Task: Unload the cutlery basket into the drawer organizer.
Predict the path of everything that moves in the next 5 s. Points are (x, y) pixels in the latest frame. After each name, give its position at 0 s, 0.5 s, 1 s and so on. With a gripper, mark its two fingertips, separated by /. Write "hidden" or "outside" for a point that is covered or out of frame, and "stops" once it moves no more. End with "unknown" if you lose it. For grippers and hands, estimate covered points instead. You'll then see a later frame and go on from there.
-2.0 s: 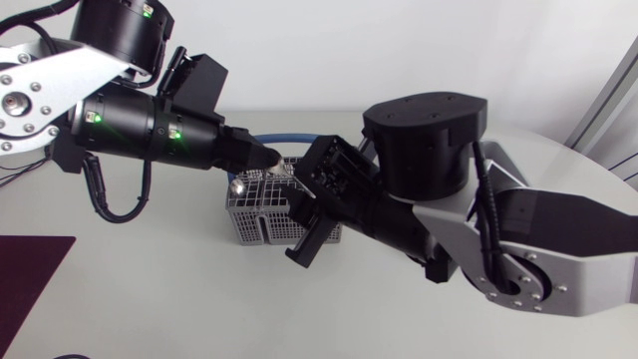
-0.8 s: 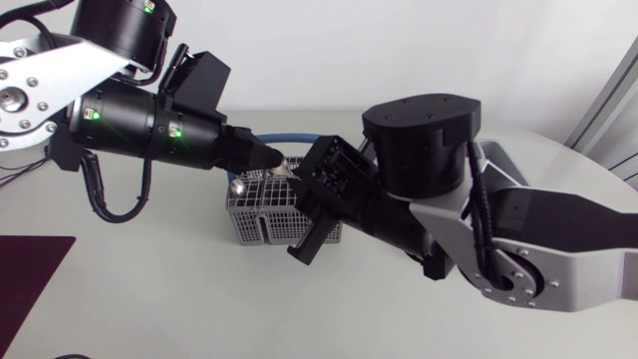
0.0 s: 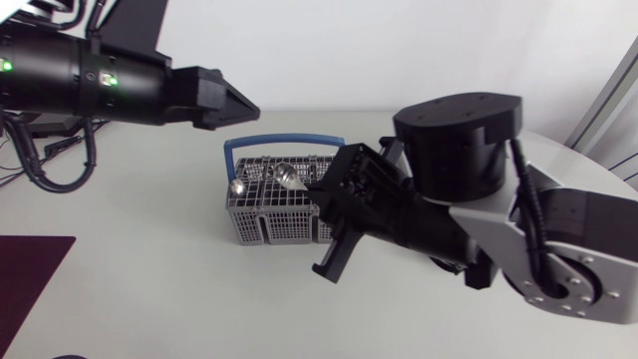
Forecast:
small metal spoon: (298, 186) (400, 195) (466, 221) (498, 227) (500, 233) (502, 239) stops
small metal spoon: (244, 196) (244, 196) (244, 196) (244, 196) (244, 196) (244, 196) (244, 196) (244, 196) (243, 195) (240, 187) (232, 172)
robot's left gripper: (231, 121)/(268, 125) (216, 173)/(245, 188) (217, 192)/(242, 204) (220, 193)/(243, 204) (220, 193)/(242, 204) (223, 193)/(243, 203) (227, 190)/(246, 200) (237, 193)/(253, 201) (246, 195)/(252, 197) (241, 185)/(244, 187) (228, 157)/(231, 158)
robot's right gripper: (306, 192)/(306, 192) (408, 204)/(408, 204) (472, 238)/(472, 238) (498, 234)/(498, 234) (499, 250)/(498, 235) (462, 240)/(465, 193) (375, 252)/(385, 200) (333, 256)/(345, 203) (328, 258)/(339, 204) (323, 262)/(334, 207) (321, 261)/(332, 204)

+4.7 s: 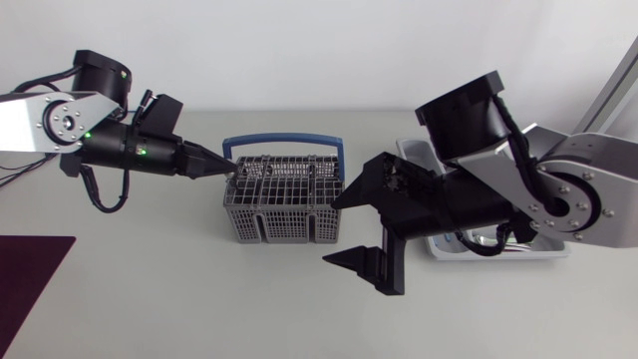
small metal spoon: (238, 184) (228, 164) (257, 184) (299, 218) (315, 232) (318, 235) (319, 237) (345, 237) (424, 231) (492, 239) (500, 242)
robot's left gripper: (236, 174)/(238, 175) (223, 149)/(225, 150) (254, 174)/(255, 177) (296, 222)/(296, 227) (310, 230)/(309, 235) (313, 230)/(312, 236) (314, 232)/(313, 238) (314, 207)/(307, 241) (269, 158)/(283, 185) (242, 183)/(264, 208) (233, 187)/(255, 212)
robot's right gripper: (322, 264)/(332, 208) (323, 256)/(335, 196) (335, 264)/(346, 202) (338, 280)/(341, 214) (328, 273)/(328, 225) (314, 264)/(313, 238) (313, 253)/(313, 250) (324, 260)/(324, 259) (431, 238)/(431, 238) (500, 235)/(500, 235) (514, 241)/(514, 241)

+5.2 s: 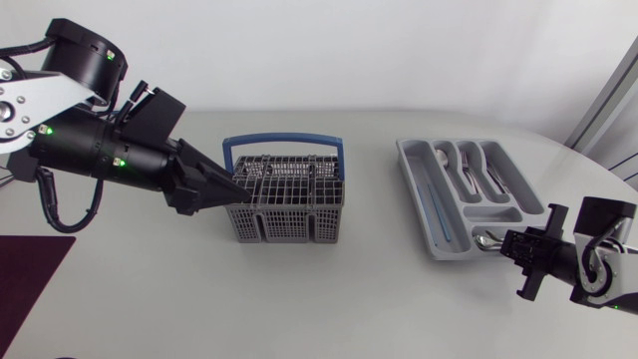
robot's left gripper: (232, 186)/(254, 211) (228, 182)/(250, 208) (209, 183)/(232, 206) (218, 189)/(233, 204) (245, 199)/(248, 202) (248, 206)/(251, 208) (232, 174)/(235, 176) (184, 167)/(212, 183) (136, 161)/(175, 177) (115, 165)/(160, 186) (95, 176)/(146, 192)
robot's right gripper: (511, 244)/(511, 243) (510, 252)/(523, 220) (478, 244)/(497, 202) (370, 215)/(383, 193) (338, 189)/(339, 188) (330, 193)/(330, 193) (346, 155)/(346, 155) (388, 184)/(419, 154) (459, 175)/(508, 147) (503, 176)/(569, 152) (531, 188)/(608, 168)

